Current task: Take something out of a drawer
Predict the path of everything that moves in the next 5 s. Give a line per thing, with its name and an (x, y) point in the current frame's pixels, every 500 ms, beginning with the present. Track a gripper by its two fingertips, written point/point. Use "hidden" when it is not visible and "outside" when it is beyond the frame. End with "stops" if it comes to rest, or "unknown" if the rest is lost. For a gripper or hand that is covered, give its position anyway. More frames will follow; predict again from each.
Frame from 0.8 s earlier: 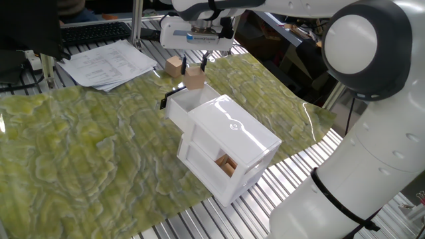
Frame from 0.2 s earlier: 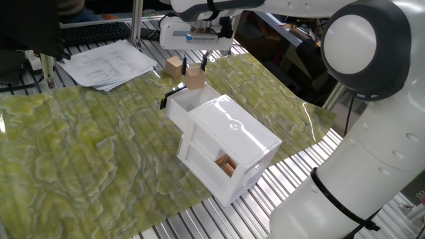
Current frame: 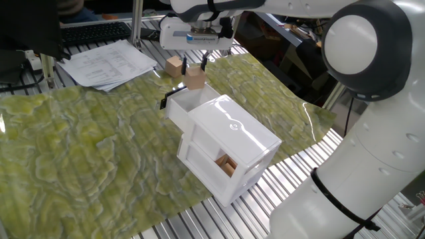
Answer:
wooden cube: (195, 78) (195, 78) (195, 78) (189, 76) (183, 74) (177, 72) (172, 71) (167, 71) (162, 73) (159, 74) (158, 78)
gripper: (199, 74)/(185, 74) (199, 75)/(184, 75) (198, 75)/(184, 75) (198, 75)/(184, 75) (196, 74)/(182, 73) (183, 68)/(169, 68) (176, 68)/(162, 67) (171, 67)/(157, 67) (166, 69)/(152, 69) (163, 70)/(149, 70) (162, 75)/(148, 74)

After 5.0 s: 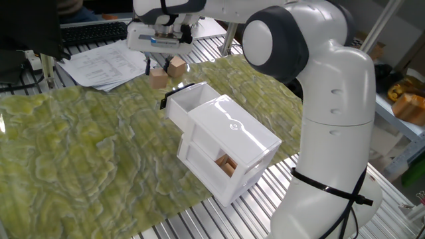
wooden cube: (158, 78) (155, 82) (154, 89) (153, 93) (152, 100) (152, 103) (149, 106) stops
gripper: (162, 75)/(148, 74) (159, 80)/(145, 79) (157, 85)/(144, 85) (156, 90)/(143, 90) (156, 95)/(143, 95) (155, 100)/(142, 100) (155, 100)/(142, 100) (155, 100)/(142, 100) (160, 98)/(137, 98) (162, 91)/(139, 90) (163, 90)/(140, 89)

